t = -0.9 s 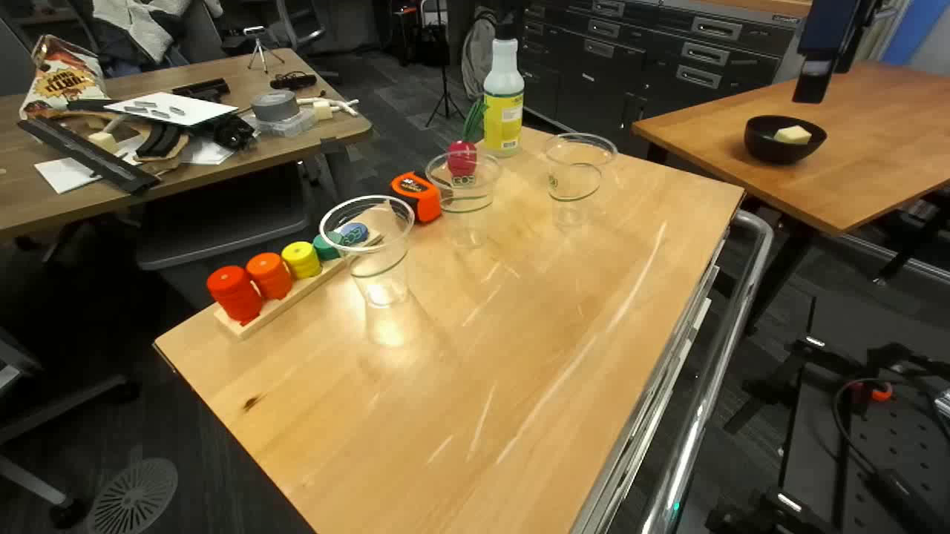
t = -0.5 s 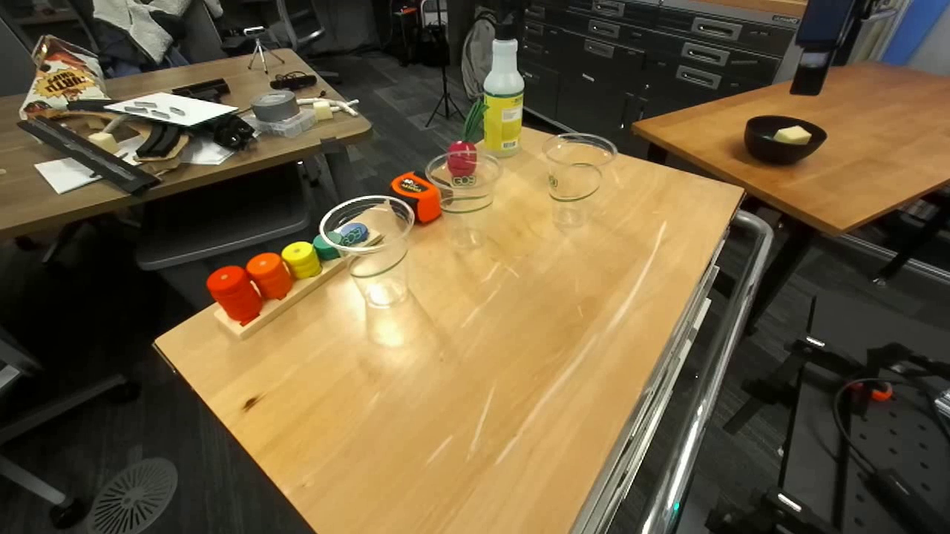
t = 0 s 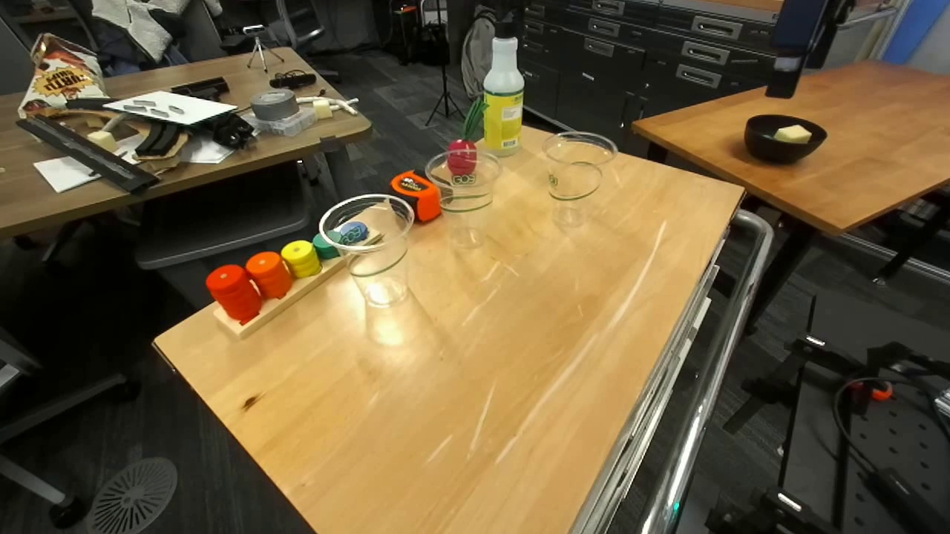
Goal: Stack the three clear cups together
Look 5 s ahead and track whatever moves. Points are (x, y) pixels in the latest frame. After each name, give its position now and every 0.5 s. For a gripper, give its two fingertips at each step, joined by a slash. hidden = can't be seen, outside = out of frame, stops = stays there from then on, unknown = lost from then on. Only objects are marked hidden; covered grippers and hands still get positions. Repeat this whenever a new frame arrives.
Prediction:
clear plastic cup: (574, 178) (574, 178) (575, 178) (576, 178) (574, 173) (545, 136) (517, 99) (488, 81) (462, 136) (468, 188) (468, 190)
gripper: (806, 72)/(778, 102) (715, 86)/(678, 108) (650, 118)/(608, 133) (626, 150)/(593, 162) (607, 167)/(597, 169) (607, 154)/(605, 155) (584, 76)/(582, 75) (515, 71)/(512, 70) (494, 125)/(491, 125) (507, 138)/(484, 139) (532, 128)/(483, 139)

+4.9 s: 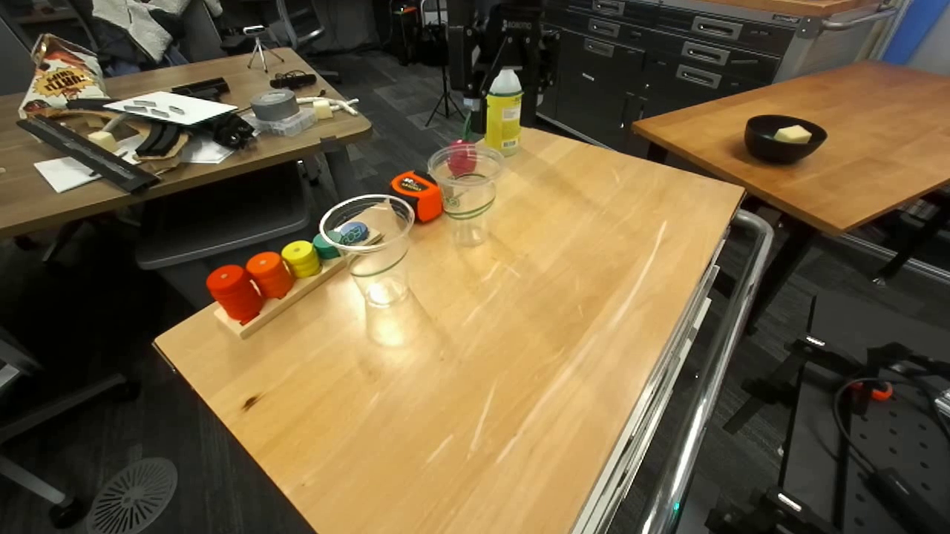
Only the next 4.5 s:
clear plastic cup: (468, 190) (468, 190) (468, 191) (470, 189) (474, 173) (463, 133) (398, 93) (360, 154) (355, 187) (376, 235)
clear plastic cup: (466, 197) (466, 197) (466, 197) (469, 196) (475, 180) (464, 142) (400, 103) (361, 165) (356, 197) (377, 242)
gripper: (525, 130)/(482, 136) (537, 147)/(489, 163) (520, 158)/(472, 173) (510, 188)/(488, 196) (497, 180)/(495, 181) (500, 128)/(498, 128) (435, 87)/(432, 88) (401, 148)/(398, 149) (390, 181)/(387, 182) (411, 165)/(381, 177)

